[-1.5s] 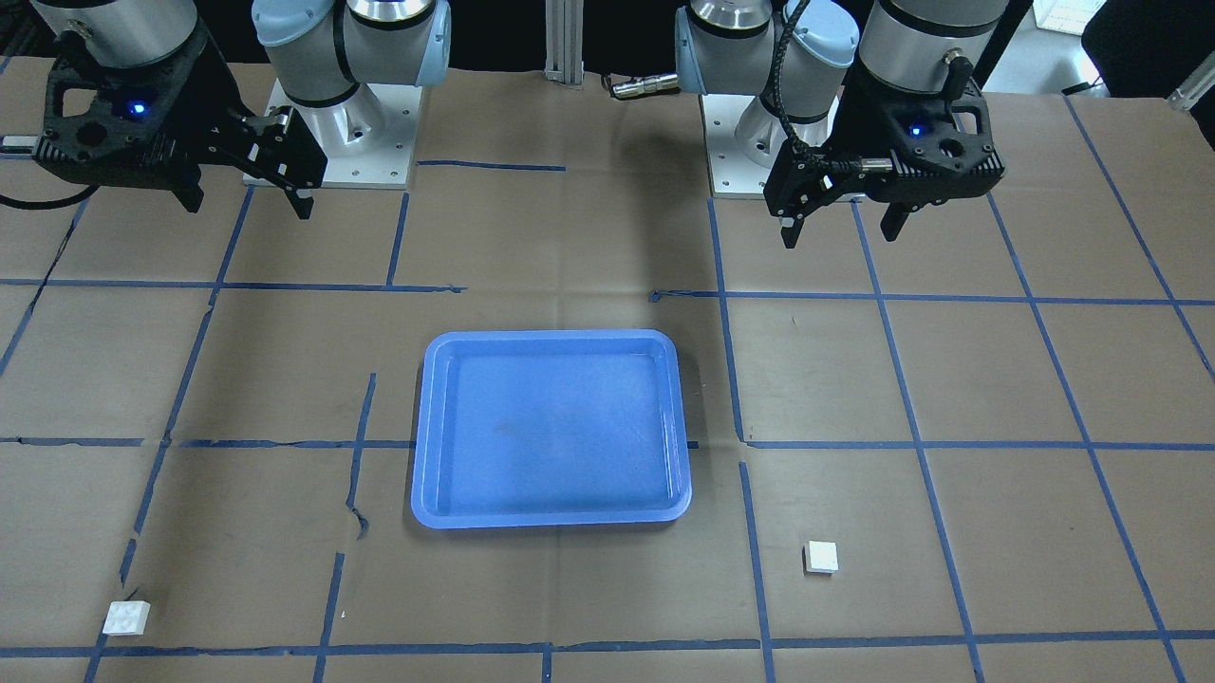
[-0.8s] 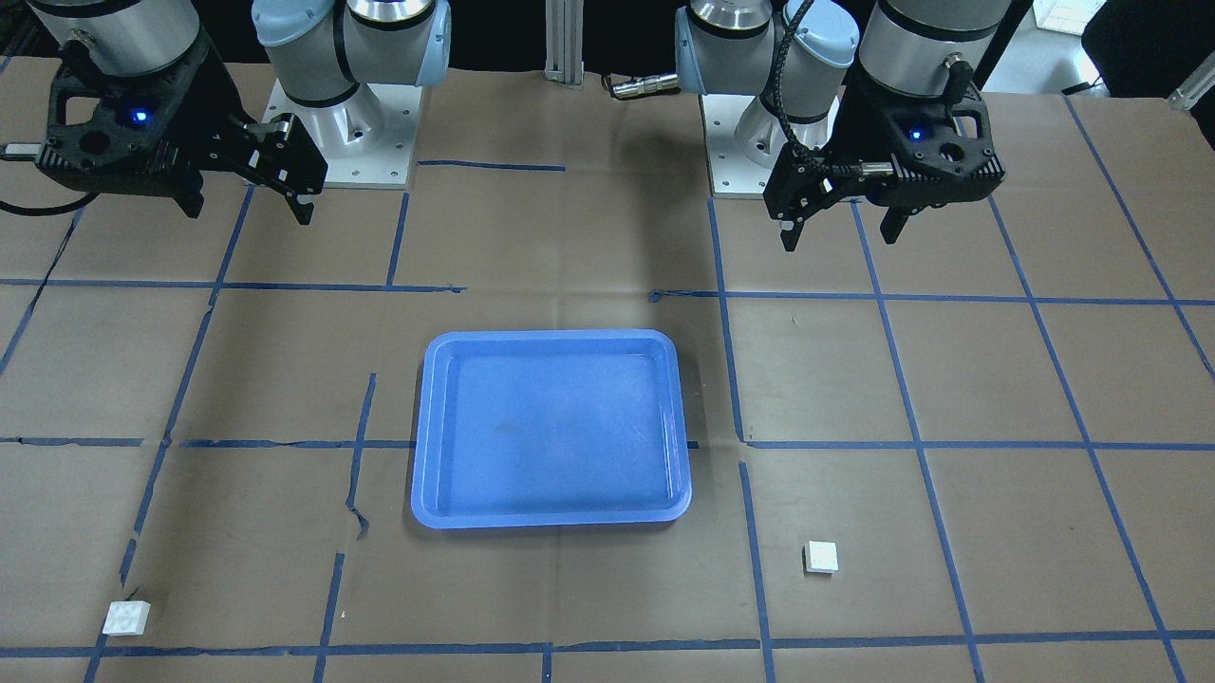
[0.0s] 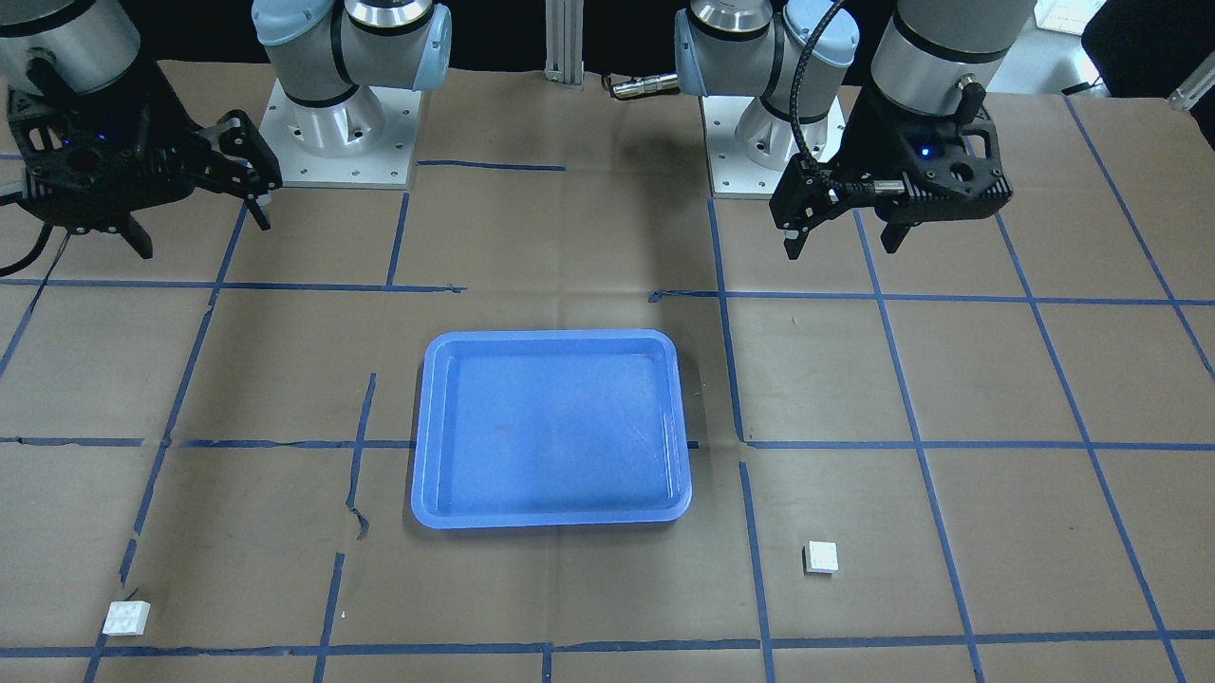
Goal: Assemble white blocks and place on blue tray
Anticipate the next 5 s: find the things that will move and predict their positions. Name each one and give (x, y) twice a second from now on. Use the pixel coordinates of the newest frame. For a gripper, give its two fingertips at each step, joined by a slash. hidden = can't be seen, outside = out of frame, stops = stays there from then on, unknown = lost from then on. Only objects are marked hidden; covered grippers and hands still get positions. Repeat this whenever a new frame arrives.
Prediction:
white block: (820, 558) (820, 558) (820, 558) (820, 558) (820, 558) (820, 558) hidden hidden (606, 431) (593, 419) (587, 420)
white block: (125, 617) (125, 617) (125, 617) (125, 617) (125, 617) (125, 617) (125, 617) (125, 617) (123, 616) (119, 615) (119, 582)
robot's left gripper: (880, 250)/(792, 254) (903, 385)/(818, 387) (895, 530)/(819, 531) (860, 555)/(791, 553) (851, 559)/(788, 556) (827, 560)/(802, 559) (797, 550)/(769, 546) (658, 480)/(634, 464) (594, 427)/(584, 404) (582, 419)/(579, 395) (579, 419)/(576, 396)
robot's right gripper: (262, 224)/(154, 250) (157, 269)/(60, 331) (35, 372)/outside outside (19, 544)/outside (105, 537)/(83, 622) (126, 551)/(102, 634) (134, 567)/(108, 649) (137, 585)/(122, 634) (125, 598)/(114, 630) (106, 572)/(94, 606)

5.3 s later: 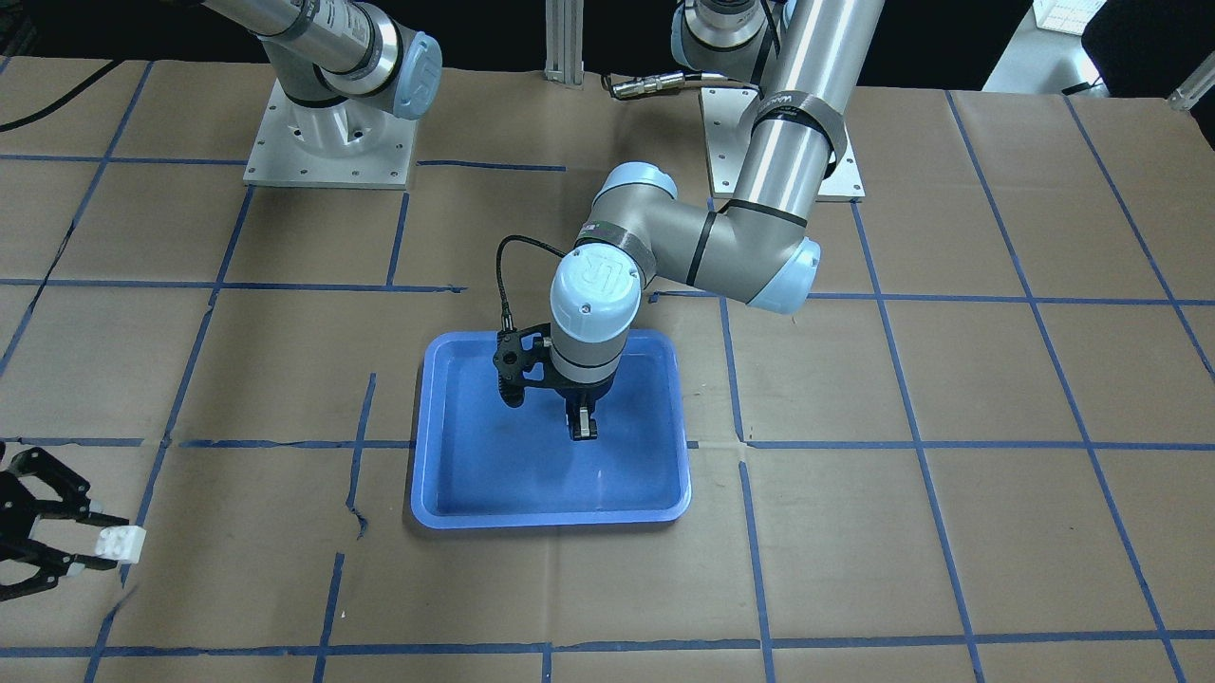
white block: (120, 544) (195, 501) (270, 457) (343, 425) (410, 424) (473, 423) (521, 423) (546, 421) (550, 417) stops
robot's left gripper: (575, 424)/(573, 396) (576, 438)/(571, 380) (579, 416)/(572, 352) (641, 315)/(624, 247) (779, 246)/(733, 181) (849, 244)/(765, 205) (881, 246)/(789, 238) (898, 254)/(808, 251) (923, 259)/(832, 258) (921, 287)/(827, 288) (902, 277)/(810, 281)
robot's right gripper: (124, 528)/(113, 562) (201, 426)/(193, 457) (285, 409)/(279, 437) (345, 414)/(340, 441) (430, 413)/(427, 439) (507, 413)/(506, 437) (540, 409)/(538, 432) (551, 410)/(549, 433) (558, 405)/(556, 428) stops

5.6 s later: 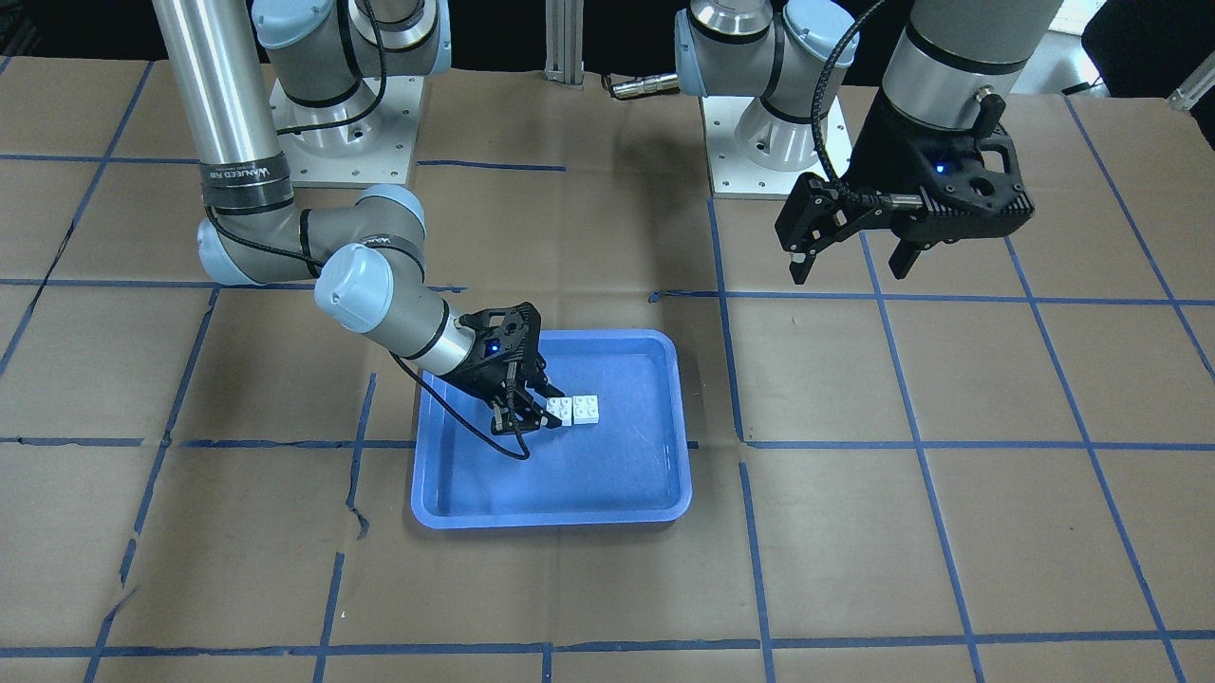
robot's right gripper: (560, 399)/(558, 421) (563, 397)/(560, 420) (563, 397)/(560, 420) (563, 395)/(560, 421) (563, 394)/(560, 423) (556, 379)/(548, 437) (531, 373)/(516, 437) (473, 347)/(445, 417) (355, 328)/(298, 402) (256, 321)/(147, 351) (318, 270)/(217, 261)

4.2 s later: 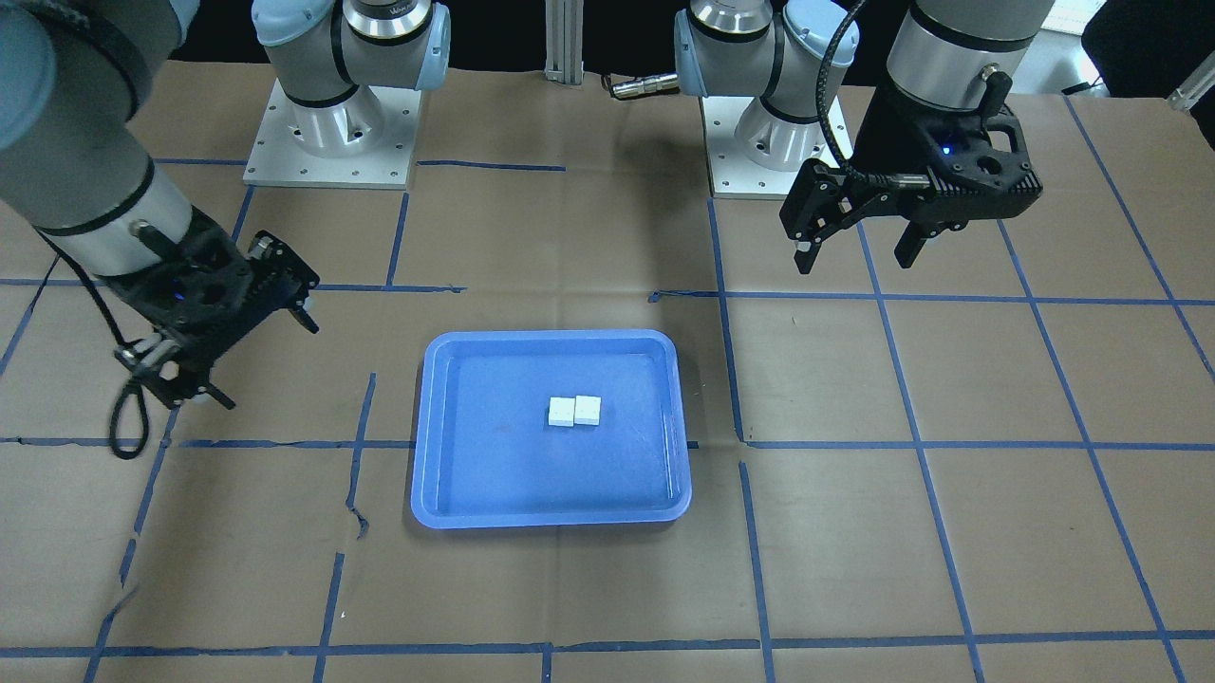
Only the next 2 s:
robot's right gripper: (292, 330)/(205, 390) (270, 294)/(162, 299) (342, 261)/(244, 248) (317, 264)/(220, 250) (311, 265)/(214, 250)

